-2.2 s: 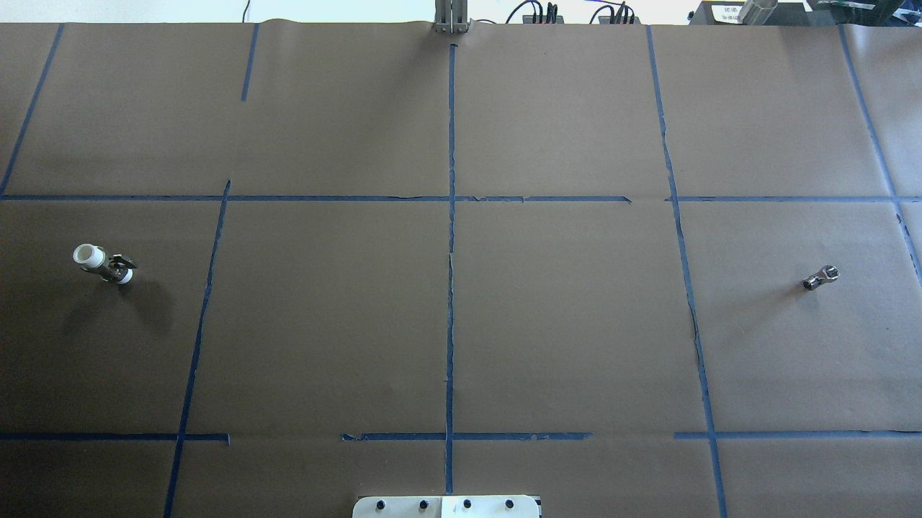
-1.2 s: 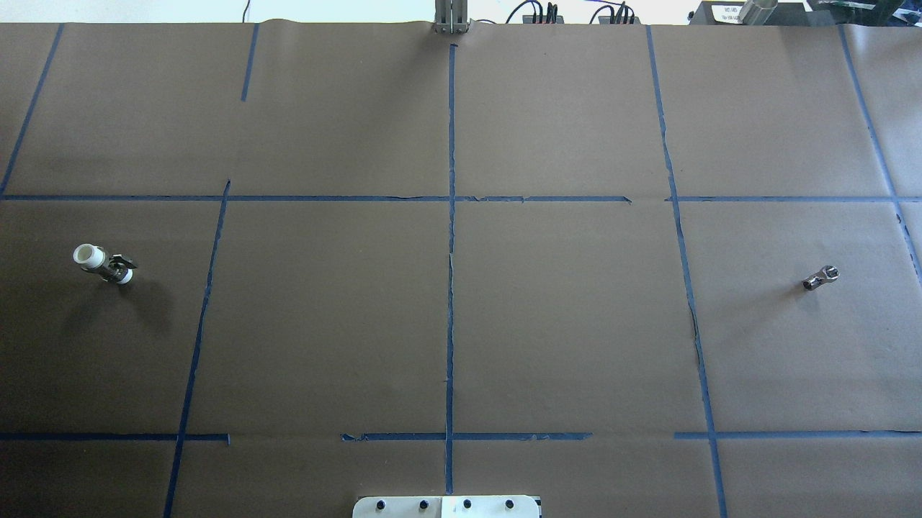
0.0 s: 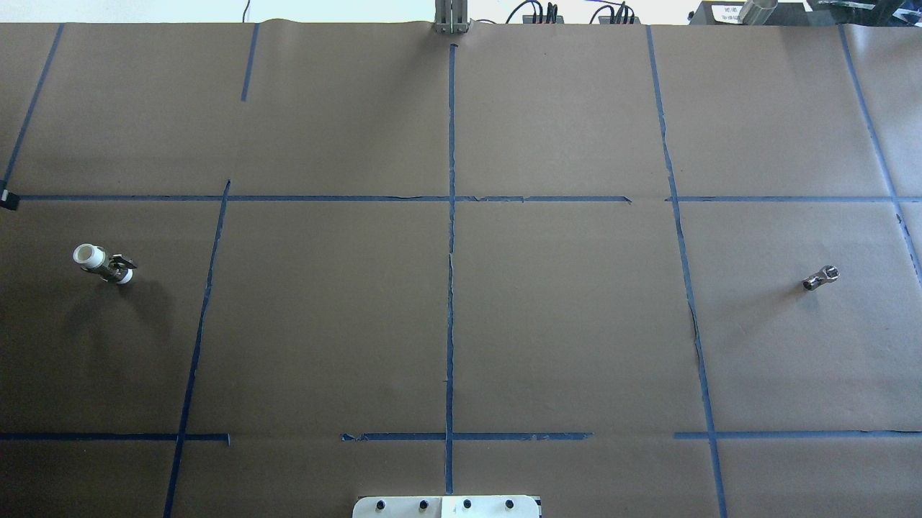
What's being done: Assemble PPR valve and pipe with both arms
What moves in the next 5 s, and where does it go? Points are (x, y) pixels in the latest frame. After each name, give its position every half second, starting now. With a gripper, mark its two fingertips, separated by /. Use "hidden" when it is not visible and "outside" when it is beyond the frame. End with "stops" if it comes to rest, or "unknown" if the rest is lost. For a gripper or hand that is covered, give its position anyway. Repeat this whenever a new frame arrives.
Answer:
white PPR valve with metal handle: (104, 263) (104, 263) (104, 263) (104, 263) (104, 263) (108, 259) (115, 252) (185, 229) (295, 226) (395, 237) (443, 250)
robot's left gripper: outside/(20, 206) (52, 240)/(105, 237) (68, 255)/(122, 252) (71, 259)/(124, 258) (84, 262)/(116, 261) (87, 261)/(113, 261) (96, 250)/(121, 249) (155, 220)/(180, 218) (292, 225)/(319, 224) (401, 231)/(428, 229) (432, 251)/(459, 250)

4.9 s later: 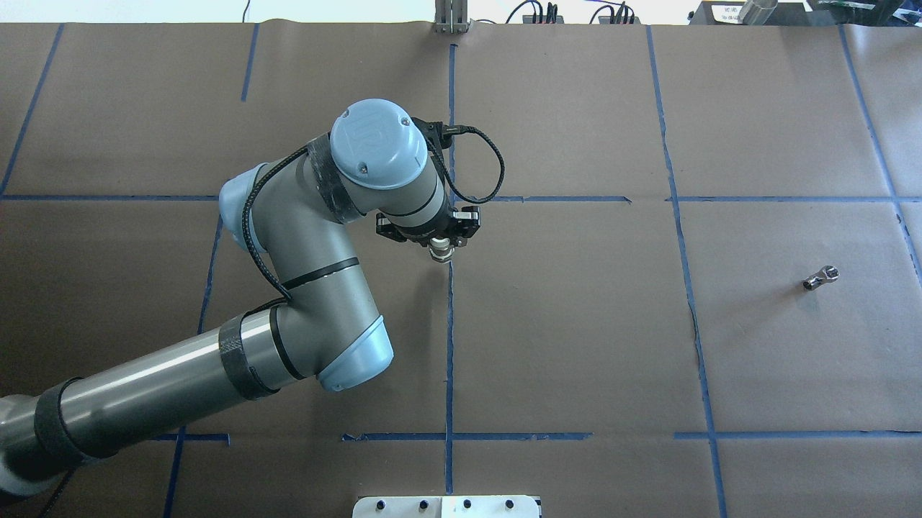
white PPR valve with metal handle: (441, 243) (448, 269) stops
robot's left gripper: (429, 244)/(456, 242) (437, 267)/(463, 266) (438, 273)/(465, 273) (420, 271)/(474, 270) (382, 255)/(439, 254) (275, 215)/(333, 224) (78, 153)/(134, 171) outside outside stops
robot's right gripper: outside outside outside outside outside outside outside outside (888, 229)/outside (810, 254)/(857, 243) (809, 279)/(855, 265)

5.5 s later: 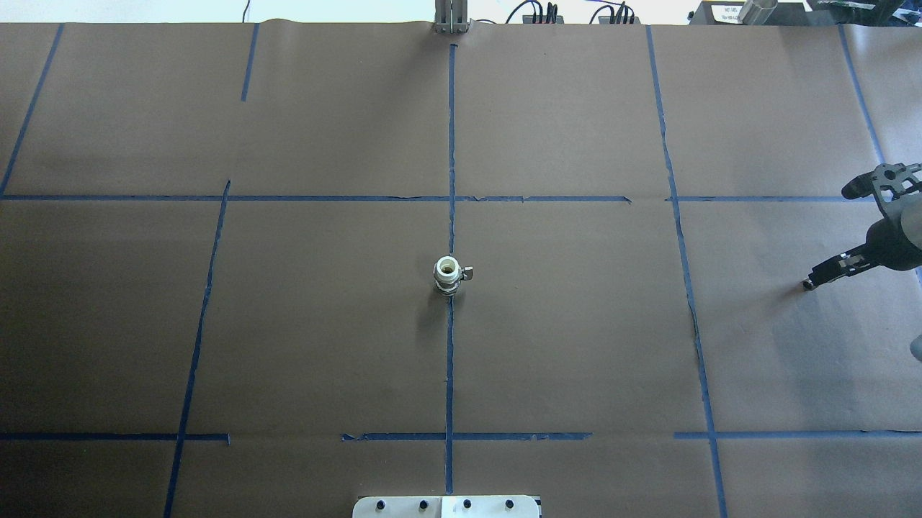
small chrome pipe fitting: (821, 276) (821, 276) (778, 241) (722, 210) (611, 203) (480, 224) (447, 249) (446, 258) stops
robot's right gripper: (809, 283)/(847, 270) (813, 278)/(827, 274) (785, 253)/(799, 249) (688, 202)/(704, 202) (558, 193)/(576, 195) (471, 229)/(490, 232) (439, 251)/(457, 253) (435, 259)/(454, 261) stops

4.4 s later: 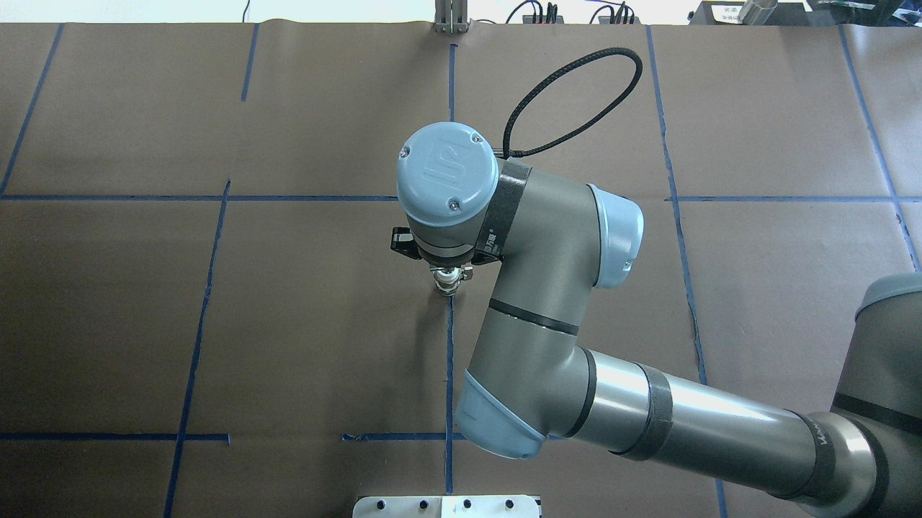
robot's right gripper: (438, 261)/(456, 262) (440, 261)/(458, 263) (438, 260)/(456, 262) (438, 262)/(456, 264) (438, 266)/(456, 267) (438, 267)/(456, 268) (439, 267)/(456, 269) (437, 267)/(458, 269) (417, 264)/(476, 268) (417, 259)/(478, 263) (469, 205)/(530, 206)

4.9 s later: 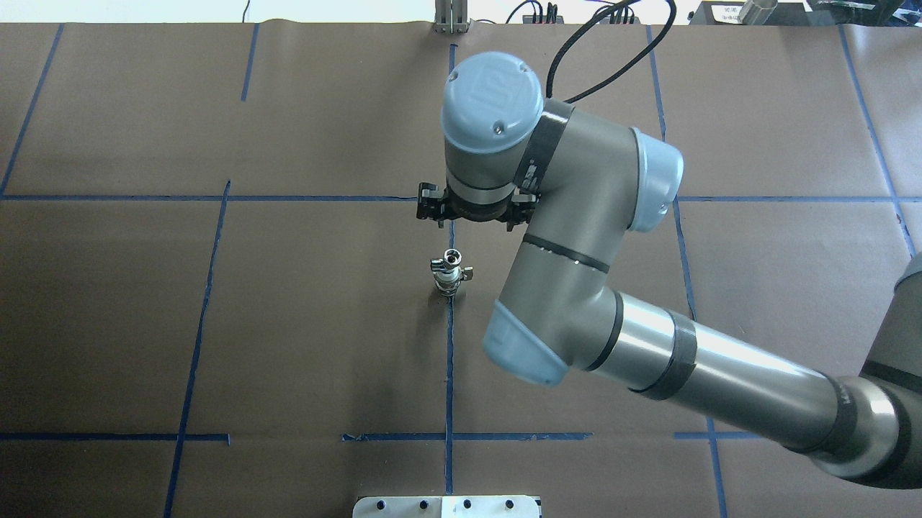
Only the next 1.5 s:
robot's right gripper: (446, 223)/(507, 225) (577, 159)/(636, 152) (784, 143)/(836, 123) outside

